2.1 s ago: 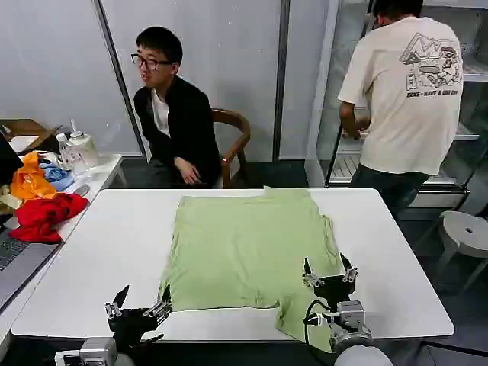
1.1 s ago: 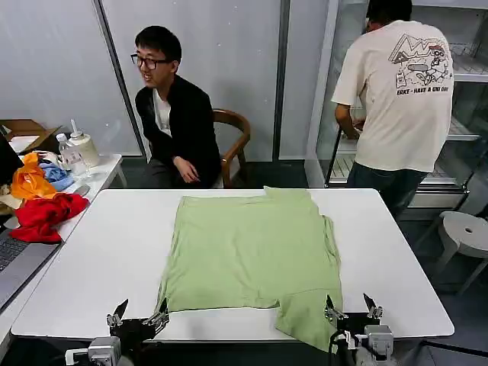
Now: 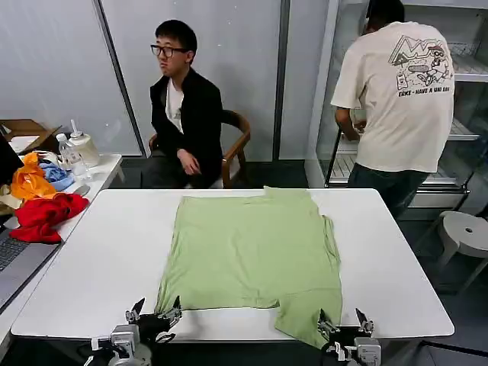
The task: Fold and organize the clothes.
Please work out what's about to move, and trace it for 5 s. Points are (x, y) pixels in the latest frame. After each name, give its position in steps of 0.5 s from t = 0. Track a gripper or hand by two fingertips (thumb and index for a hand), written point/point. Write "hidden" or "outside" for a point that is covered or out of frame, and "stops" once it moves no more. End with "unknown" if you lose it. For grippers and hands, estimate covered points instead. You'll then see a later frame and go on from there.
light green T-shirt: (254, 258) (254, 258) (254, 258) (254, 258) (252, 259) (252, 262) (252, 261) (252, 253) (252, 245) (252, 241) (252, 240)
hand on the left: (198, 165)/(200, 174) (197, 168)/(198, 177) (194, 172)/(196, 180) (192, 178)/(194, 185) (193, 180)/(195, 186) (195, 180)/(196, 187) (195, 178)/(196, 185) (194, 178)/(196, 185) (194, 178)/(196, 185) (188, 176)/(189, 184) (171, 171)/(170, 179)
hand on the right: (361, 132)/(358, 140) (361, 132)/(358, 140) (361, 133)/(358, 140) (363, 131)/(361, 138) (369, 118)/(373, 124) (371, 117)/(374, 122) (371, 117)/(374, 122) (371, 117)/(374, 122) (371, 117)/(374, 122) (368, 118)/(370, 124) (362, 121)/(358, 127)
robot's left gripper: (147, 297)/(176, 295) (152, 302)/(181, 299) (163, 301)/(165, 301) (166, 305)/(166, 305) (167, 306)/(168, 306) (165, 309)/(166, 309) (163, 294)/(164, 294) (161, 279)/(161, 279) (165, 268)/(166, 268) (166, 259)/(166, 259) (167, 255)/(168, 254)
robot's right gripper: (321, 312)/(350, 311) (318, 315)/(346, 315) (329, 318)/(332, 318) (330, 318)/(330, 318) (331, 317)/(331, 317) (332, 312)/(332, 312) (335, 297)/(335, 297) (339, 275)/(339, 275) (335, 259)/(335, 259) (333, 251)/(333, 251) (331, 251)/(331, 251)

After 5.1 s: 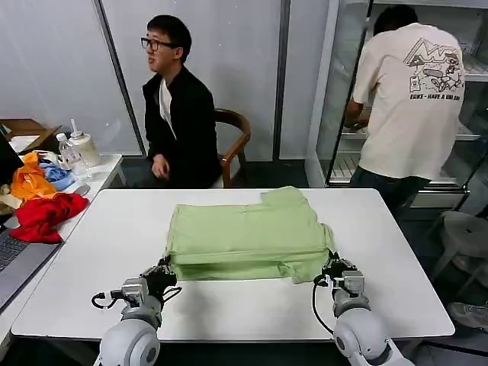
light green T-shirt: (252, 240) (252, 240) (252, 240) (252, 240) (252, 240) (251, 241) (251, 243) (250, 246) (249, 253) (246, 269) (242, 279)
hand on the left: (168, 170)/(166, 178) (172, 170)/(170, 179) (171, 170)/(170, 179) (170, 172)/(170, 180) (172, 172)/(172, 181) (174, 172)/(174, 180) (170, 172)/(169, 180) (166, 172)/(164, 179) (164, 175)/(159, 181) (180, 181)/(174, 187) (195, 179)/(194, 187)
hand on the right: (361, 121)/(355, 128) (356, 122)/(352, 128) (354, 122)/(348, 129) (353, 123)/(346, 129) (352, 122)/(346, 129) (351, 122)/(345, 128) (350, 122)/(345, 128) (349, 122)/(344, 129) (350, 126)/(345, 132) (352, 132)/(346, 137) (351, 133)/(345, 138)
robot's left gripper: (168, 256)/(168, 256) (158, 258)/(184, 255) (157, 257)/(183, 254) (144, 260)/(171, 258) (150, 268)/(176, 267) (158, 270)/(175, 269) (168, 272)/(168, 272) (165, 274)/(166, 274) (157, 291)/(158, 291) (152, 310)/(153, 310) (143, 329)/(143, 329)
robot's right gripper: (330, 252)/(330, 252) (315, 254)/(340, 253) (314, 256)/(339, 254) (319, 254)/(345, 252) (317, 259)/(342, 258) (311, 265)/(335, 264) (321, 266)/(321, 266) (322, 269)/(322, 269) (325, 289)/(325, 289) (324, 320)/(324, 320) (321, 332)/(321, 332)

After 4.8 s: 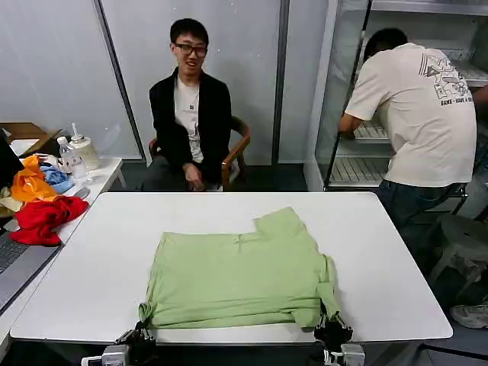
light green T-shirt: (243, 278) (241, 281) (237, 284) stops
hand on the left: (201, 183)/(201, 191) (186, 174)/(185, 181) (187, 175)/(186, 182) (192, 175)/(191, 181) (189, 173)/(187, 180) (183, 175)/(180, 182) (176, 175)/(175, 181) (180, 174)/(178, 181) (181, 177)/(179, 184) (132, 125)/(126, 132) (120, 104)/(114, 101)
hand on the right: (352, 133)/(345, 138) (351, 133)/(345, 138) (350, 133)/(344, 138) (351, 133)/(345, 138) (352, 130)/(347, 132) (352, 123)/(347, 122) (352, 119)/(348, 115) stops
robot's left gripper: (146, 322)/(146, 322) (143, 331)/(143, 331) (140, 334)/(141, 334) (139, 332)/(140, 332) (121, 330)/(153, 328) (124, 326)/(155, 323) (122, 316)/(154, 313) (116, 301)/(148, 298) (110, 284)/(144, 282) (128, 265)/(158, 264) (140, 253)/(167, 252)
robot's right gripper: (322, 331)/(322, 331) (320, 331)/(320, 331) (316, 328)/(316, 328) (310, 328)/(310, 328) (299, 333)/(327, 330) (301, 334)/(330, 331) (305, 332)/(334, 330) (309, 307)/(338, 304) (312, 276)/(342, 273) (304, 253)/(331, 248) (293, 238)/(317, 233)

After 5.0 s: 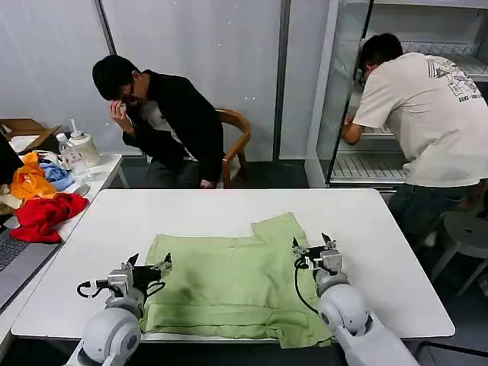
hand on the left: (120, 104)/(114, 101) (123, 101)/(116, 98) (120, 102)/(113, 98) (117, 103)/(110, 101) (111, 100)/(104, 99) (114, 95)/(109, 91) (128, 109)/(122, 108) (164, 149)/(159, 153) (185, 177)/(183, 184) (187, 176)/(185, 184) (190, 175)/(189, 183)
hand on the right: (353, 118)/(349, 114) (353, 120)/(349, 117) outside outside outside (352, 120)/(347, 115) (356, 122)/(350, 117) (355, 121)/(351, 116) (352, 125)/(348, 120) (350, 130)/(346, 125) (349, 130)/(345, 125)
robot's left gripper: (140, 253)/(167, 252) (139, 243)/(164, 240) (144, 239)/(168, 235) (149, 241)/(173, 238) (161, 244)/(161, 244) (160, 248)/(161, 248) (161, 247)/(162, 247) (161, 238)/(162, 238) (158, 230)/(159, 230) (155, 235)/(156, 235) (155, 244)/(155, 244)
robot's right gripper: (293, 238)/(317, 233) (286, 229)/(309, 225) (288, 225)/(309, 224) (285, 229)/(305, 229) (294, 233)/(294, 233) (295, 236)/(295, 236) (296, 233)/(296, 233) (297, 221)/(297, 221) (292, 215)/(292, 215) (295, 230)/(295, 230) (295, 241)/(295, 241)

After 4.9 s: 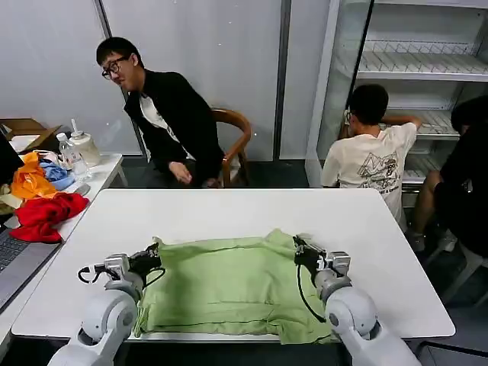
light green T-shirt: (237, 287) (237, 293) (236, 298) (236, 300) stops
hand on the left: (190, 175)/(188, 183) (190, 174)/(191, 181) (196, 167)/(200, 173) (206, 152)/(211, 158) (207, 140)/(212, 145) (207, 132)/(211, 137) (207, 129)/(210, 135) (206, 127)/(208, 133) (203, 126)/(205, 133) (197, 129)/(200, 136) (192, 131)/(197, 138)
hand on the right: (349, 130)/(345, 125) (349, 129)/(345, 125) (348, 129)/(345, 125) (349, 129)/(345, 125) (350, 130)/(346, 126) (350, 131)/(346, 126) (351, 131)/(346, 125) (351, 132)/(346, 125) (352, 134)/(345, 128) (350, 127)/(345, 122) (349, 120)/(345, 114)
robot's left gripper: (156, 243)/(156, 243) (152, 254)/(152, 254) (147, 263)/(147, 263) (143, 269)/(143, 269) (143, 277)/(143, 277) (138, 282)/(138, 282) (138, 291)/(139, 291) (135, 293)/(136, 293) (124, 301)/(153, 297) (123, 298)/(152, 294) (111, 276)/(142, 273)
robot's right gripper: (294, 240)/(294, 240) (303, 248)/(303, 248) (313, 256)/(313, 256) (317, 266)/(317, 266) (322, 272)/(322, 272) (323, 277)/(323, 277) (323, 282)/(323, 282) (323, 287)/(323, 287) (318, 291)/(328, 291) (311, 282)/(339, 283) (318, 261)/(347, 262)

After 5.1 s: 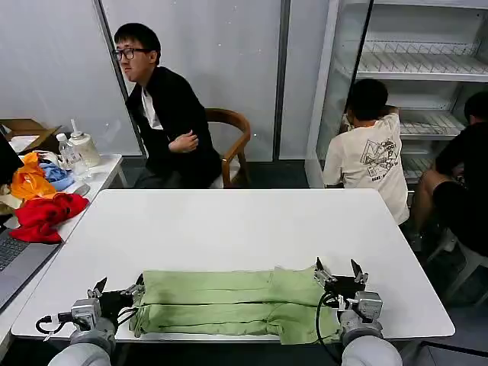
light green T-shirt: (236, 303) (236, 303) (236, 303) (236, 303) (236, 303) (237, 303) (231, 302) (210, 298) (184, 291) (173, 287) (182, 287)
hand on the left: (191, 131)/(197, 138) (193, 133)/(200, 140) (194, 133)/(200, 139) (197, 132)/(200, 139) (200, 133)/(202, 140) (204, 135)/(206, 141) (203, 133)/(205, 139) (203, 131)/(205, 137) stops
hand on the right: (349, 120)/(345, 114) (349, 120)/(345, 114) (349, 125)/(344, 120) (349, 129)/(344, 125) (350, 132)/(345, 126) (351, 133)/(346, 127) (348, 131)/(344, 125) (346, 129)/(341, 122) (348, 125)/(340, 115) stops
robot's left gripper: (109, 277)/(140, 273) (110, 288)/(140, 284) (123, 294)/(152, 288) (130, 297)/(157, 291) (137, 304)/(165, 297) (154, 305)/(154, 305) (153, 304)/(153, 304) (121, 290)/(121, 290) (86, 268)/(87, 268) (90, 252)/(90, 252) (132, 248)/(132, 248)
robot's right gripper: (321, 259)/(350, 260) (333, 254)/(361, 257) (339, 254)/(367, 257) (339, 253)/(367, 256) (336, 252)/(364, 255) (333, 251)/(361, 254) (333, 252)/(361, 255) (333, 251)/(361, 254) (332, 253)/(360, 256) stops

